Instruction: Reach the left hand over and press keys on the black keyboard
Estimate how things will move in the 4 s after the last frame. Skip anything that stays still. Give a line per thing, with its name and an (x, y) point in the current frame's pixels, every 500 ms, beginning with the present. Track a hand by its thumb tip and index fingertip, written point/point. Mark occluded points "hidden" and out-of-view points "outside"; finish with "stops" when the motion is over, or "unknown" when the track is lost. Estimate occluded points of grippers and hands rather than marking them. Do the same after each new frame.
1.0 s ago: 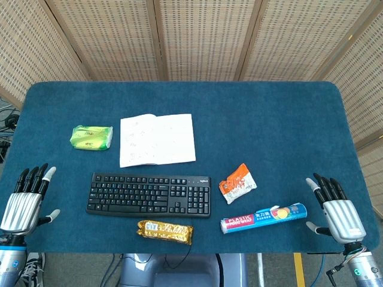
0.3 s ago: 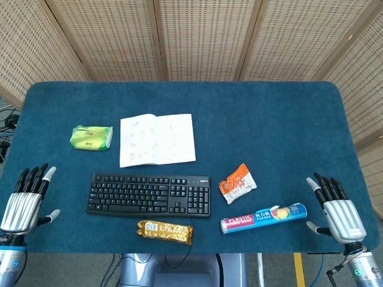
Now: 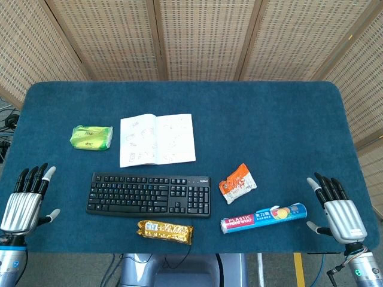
left robot hand: (59, 210)/(54, 167) (65, 193)/(68, 163) (79, 194)/(92, 171) (94, 198)/(107, 180) (99, 202)/(112, 186) (101, 201)/(112, 186) stops

